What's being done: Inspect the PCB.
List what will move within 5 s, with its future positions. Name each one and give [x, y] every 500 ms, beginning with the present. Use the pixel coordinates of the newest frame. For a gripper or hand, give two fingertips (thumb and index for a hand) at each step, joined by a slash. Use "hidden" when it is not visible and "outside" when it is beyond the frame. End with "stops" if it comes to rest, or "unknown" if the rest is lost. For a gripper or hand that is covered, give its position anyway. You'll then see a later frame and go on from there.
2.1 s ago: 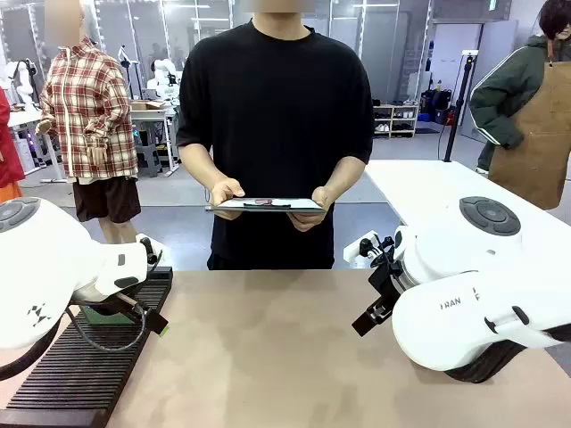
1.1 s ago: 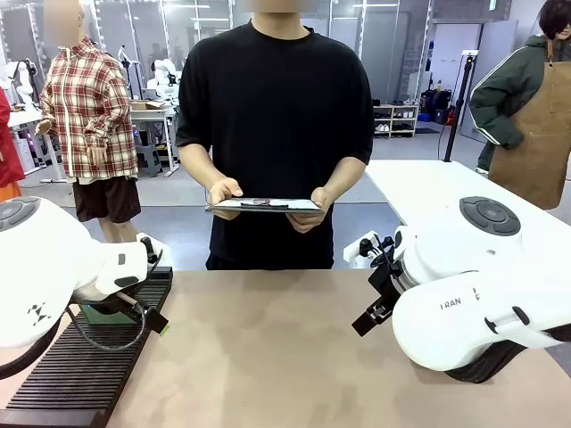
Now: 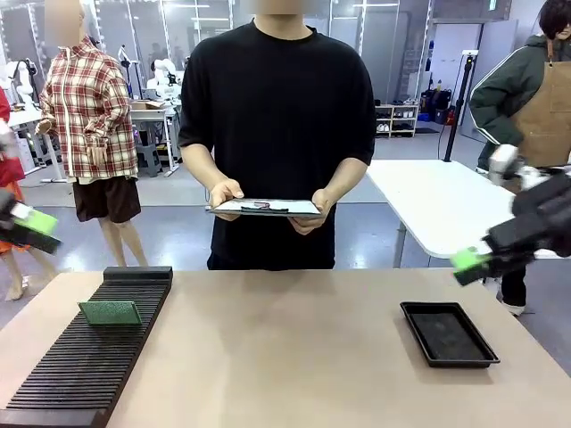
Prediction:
clipboard with paper: [265, 208] [272, 209] stops
hand on the left: [241, 196]/[235, 212] [246, 197]/[239, 215] [243, 198]/[241, 216] [237, 200]/[242, 217] [236, 202]/[241, 217] stops
hand on the right: [319, 207]/[294, 218] [324, 208]/[300, 220] stops
robot's left gripper: [47, 226]/[55, 245] outside outside outside [27, 225]/[15, 213] [45, 262]/[58, 229] [42, 269]/[60, 237] [51, 280]/[68, 246] [70, 306]/[85, 272] [86, 322]/[100, 289] [90, 326]/[101, 297]
robot's right gripper: [462, 282]/[461, 263] [554, 281]/outside [564, 283]/outside [568, 286]/outside stops

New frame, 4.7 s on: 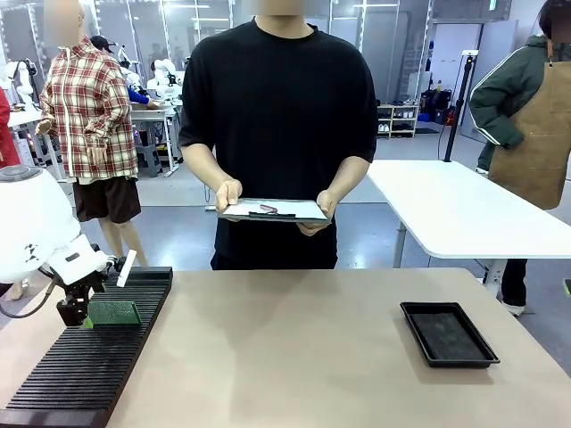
green circuit board: [110, 313] [110, 313] [110, 312] [109, 312] [108, 291] [110, 275] [125, 275] [140, 275] [192, 255] [205, 245] [205, 244]
clipboard with paper: [274, 210] [272, 211] [272, 211] [272, 211] [270, 205] [270, 199] [280, 196] [289, 193] [289, 191] [292, 196] [296, 197]
pink pen: [269, 208] [268, 210] [268, 210] [268, 210] [265, 202] [265, 195] [274, 191] [283, 188] [285, 182] [285, 190] [289, 192]
hand on the left: [233, 202]/[239, 216] [231, 204]/[237, 217] [231, 204]/[237, 217] [231, 204]/[237, 217] [228, 199]/[237, 211] [227, 195]/[239, 205] [235, 193]/[248, 203] [242, 192]/[258, 200] [244, 186]/[262, 198] [248, 192]/[262, 202] [254, 191]/[267, 203]
hand on the right: [324, 209]/[302, 224] [322, 210]/[302, 225] [322, 210]/[302, 225] [322, 210]/[302, 225] [315, 200]/[298, 214] [309, 191]/[295, 205] [312, 190]/[296, 202] [314, 189]/[297, 199] [324, 184]/[299, 199] [322, 188]/[310, 201] [325, 190]/[316, 202]
robot's left gripper: [88, 325]/[101, 292] [96, 320]/[99, 310] [95, 317]/[96, 317] [95, 320]/[95, 319] [95, 290]/[95, 289] [105, 303]/[105, 303] [105, 301]/[105, 300] [140, 294]/[140, 294] [207, 267]/[207, 269] [218, 252]/[218, 253] [216, 250]/[216, 251]

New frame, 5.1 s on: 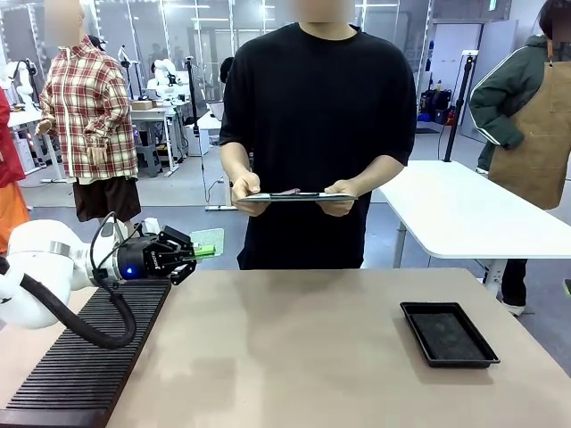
green circuit board: [205, 244] [205, 244] [205, 244] [205, 244] [205, 244] [206, 242] [213, 230] [230, 202] [253, 152] [277, 117] [295, 133]
clipboard with paper: [297, 197] [302, 193] [307, 192] [309, 187] [311, 189] [304, 194] [284, 195] [293, 193] stops
pink pen: [290, 192] [295, 187] [300, 186] [304, 181] [304, 184] [297, 189] [277, 190] [285, 187] stops
hand on the left: [255, 191]/[268, 203] [245, 187]/[260, 199] [205, 216]/[210, 229] [198, 230]/[204, 238] [199, 233]/[210, 232] [201, 231]/[211, 229] [209, 217]/[208, 227] [223, 188]/[221, 200] [239, 141]/[241, 153] [257, 107]/[263, 120] [275, 125]/[280, 134]
hand on the right: [327, 190]/[317, 202] [329, 188]/[317, 199] [326, 185]/[316, 199] [323, 178]/[308, 192] [323, 180]/[308, 195] [321, 186]/[311, 201] [315, 187]/[308, 201] [321, 186]/[311, 199] stops
robot's left gripper: [216, 251]/[216, 252] [216, 251]/[216, 253] [216, 251]/[216, 253] [216, 251]/[216, 253] [216, 251]/[216, 253] [213, 243]/[217, 261] [213, 238]/[217, 262] [207, 234]/[214, 269] [206, 236]/[213, 271] [206, 236]/[213, 271] [197, 225]/[203, 263]

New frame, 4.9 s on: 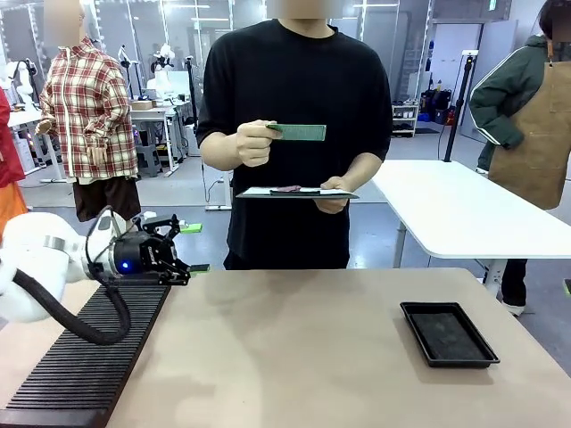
green circuit board: [295, 132] [293, 136] [294, 137] [300, 134] [302, 133] [301, 134] [307, 138] [330, 146] [348, 155] [347, 188] [357, 199]
clipboard with paper: [296, 193] [295, 193] [294, 194] [292, 196] [291, 196] [293, 195] [301, 195] [322, 197] [334, 203] [323, 214] [329, 217]
pink pen: [288, 188] [287, 189] [285, 190] [284, 192] [284, 192] [285, 191] [294, 191] [315, 194] [329, 199] [315, 211] [320, 216]
hand on the left: [275, 123]/[281, 135] [276, 132]/[274, 133] [277, 133]/[275, 134] [278, 127]/[285, 137] [279, 127]/[287, 136] [278, 127]/[285, 136] [284, 133]/[289, 141] [307, 147]/[307, 147] [330, 157]/[332, 155] [329, 185]/[338, 186] [338, 194]/[342, 200]
hand on the right: [323, 185]/[315, 200] [323, 186]/[315, 200] [323, 187]/[316, 202] [323, 188]/[316, 204] [322, 188]/[316, 204] [323, 187]/[316, 202] [328, 186]/[322, 202] [343, 188]/[336, 205] [352, 192]/[344, 210] [343, 201]/[338, 219] [350, 203]/[344, 221]
robot's left gripper: [203, 230]/[210, 266] [102, 223]/[115, 270] outside outside stops

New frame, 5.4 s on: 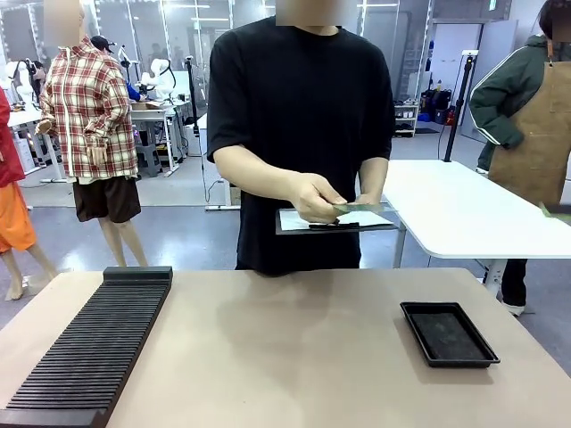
clipboard with paper: [335, 220] [335, 218] [336, 216] [336, 214] [335, 215] [335, 216] [336, 217] [337, 219] [333, 219] [328, 220] [322, 226]
pink pen: [325, 220] [325, 219] [325, 217] [325, 216] [324, 217] [324, 218] [325, 220] [325, 221] [321, 222] [318, 223] [315, 228]
hand on the left: [345, 202]/[344, 211] [345, 201]/[344, 210] [344, 199]/[344, 208] [343, 198]/[344, 207] [342, 199]/[343, 208] [343, 200]/[342, 211] [344, 202]/[340, 213] [344, 203]/[339, 215] [344, 203]/[339, 215] [341, 198]/[339, 218] [324, 180]/[344, 234]
hand on the right: [356, 204]/[349, 222] [357, 202]/[350, 220] [358, 200]/[351, 219] [359, 198]/[351, 218] [358, 199]/[351, 218] [358, 200]/[351, 219] [357, 201]/[351, 220] [356, 202]/[351, 221] [353, 201]/[347, 221] [347, 201]/[342, 221] [339, 202]/[334, 223]
robot's right gripper: [545, 208]/outside [450, 205]/[465, 140] [388, 229]/[391, 170] [364, 220]/[365, 179] [350, 213]/[351, 194] [349, 209]/[349, 204] [350, 212]/[350, 211] stops

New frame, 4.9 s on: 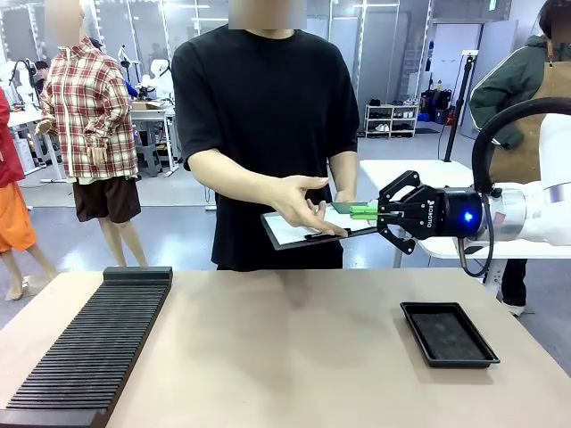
green circuit board: [361, 208] [361, 208] [366, 214] [397, 239] [444, 274] [450, 302] [445, 312] [442, 322] [443, 328] [450, 334] [453, 341]
clipboard with paper: [323, 226] [319, 226] [306, 221] [299, 211] [298, 200] [293, 190] [279, 197] [266, 202] [268, 206] [264, 205] [261, 203]
pink pen: [317, 228] [311, 227] [299, 220] [291, 207] [288, 193] [284, 175] [276, 165] [259, 174] [255, 175] [262, 172] [267, 170]
hand on the left: [328, 181]/[346, 235] [316, 179]/[333, 225] [301, 201]/[315, 213] [294, 207]/[305, 203] [294, 194]/[302, 194] [287, 175]/[293, 176] [280, 163]/[278, 173] [264, 174]/[261, 182] [261, 175]/[259, 184] [267, 171]/[266, 181] [271, 169]/[269, 179]
hand on the right: [340, 202]/[335, 223] [335, 202]/[331, 223] [332, 203]/[324, 221] [327, 198]/[319, 213] [323, 190]/[315, 201] [324, 179]/[313, 197] [308, 188]/[305, 198] [296, 189]/[297, 204] stops
robot's right gripper: [350, 213]/[351, 212] [350, 213]/[351, 212] [351, 214]/[351, 213] [404, 257]/[404, 256] [445, 292]/[444, 291] [444, 323]/[443, 322] [439, 333]/[438, 332] [438, 343]/[435, 341] [450, 347]/[426, 330] [469, 341]/[434, 323] [490, 330]/[446, 315]

